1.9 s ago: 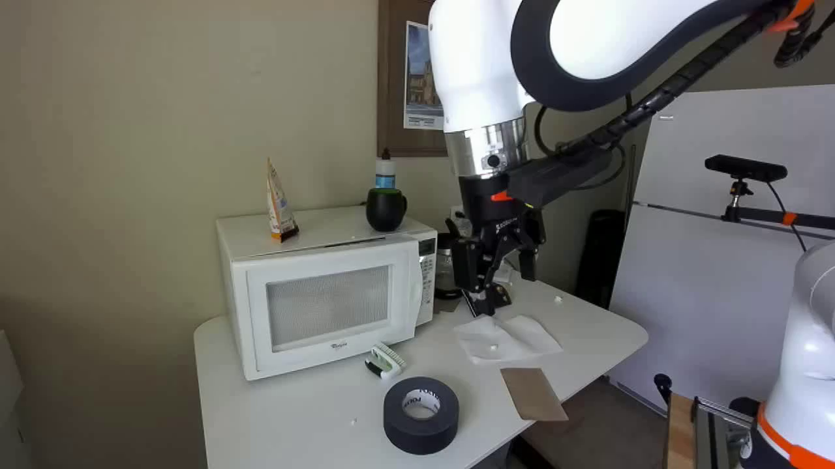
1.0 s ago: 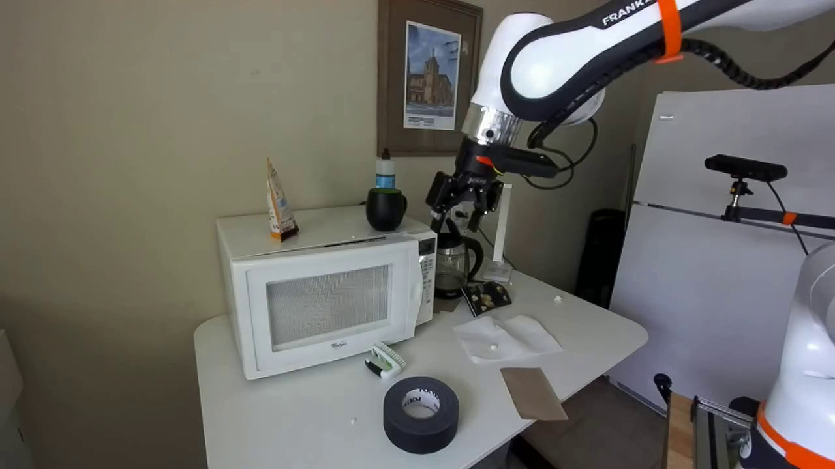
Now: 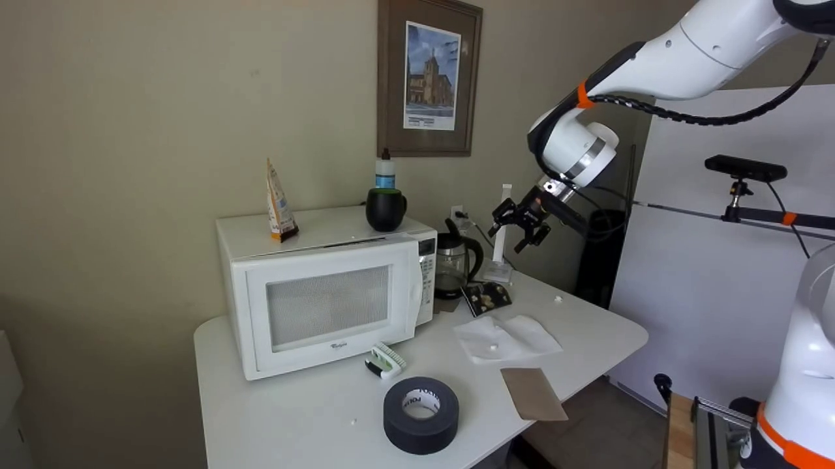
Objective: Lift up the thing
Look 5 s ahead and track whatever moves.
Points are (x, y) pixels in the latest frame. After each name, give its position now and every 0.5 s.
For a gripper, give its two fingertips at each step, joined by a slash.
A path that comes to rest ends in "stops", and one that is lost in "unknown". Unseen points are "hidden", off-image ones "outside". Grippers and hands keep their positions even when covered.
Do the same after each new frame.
gripper: (515, 252)/(490, 238) (507, 245)/(483, 232) (500, 247)/(480, 235) (519, 260)/(501, 249) (519, 259)/(501, 249) (512, 261)/(495, 251) (509, 264)/(492, 255) (500, 262)/(486, 252) (495, 262)/(484, 253) (490, 254)/(487, 250) (487, 248)/(486, 244)

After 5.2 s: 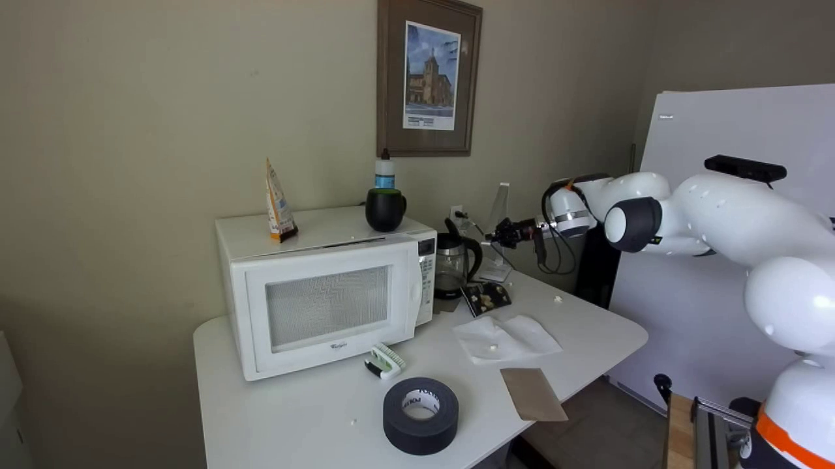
gripper: (487, 243)/(486, 240) (488, 232)/(488, 228) (487, 220)/(487, 216) (488, 209)/(488, 205) (489, 198)/(489, 192) (490, 187)/(490, 180) (493, 176)/(494, 169) (494, 176)/(494, 168) (491, 198)/(490, 190) (504, 208)/(500, 189) (532, 208)/(526, 190)

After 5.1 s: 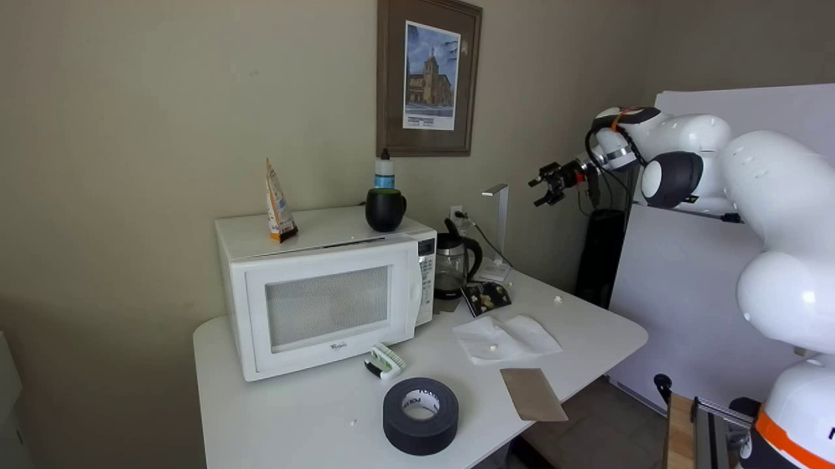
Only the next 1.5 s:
gripper: (535, 206)/(530, 188) (537, 183)/(529, 174) (532, 168)/(518, 170) (532, 154)/(514, 164)

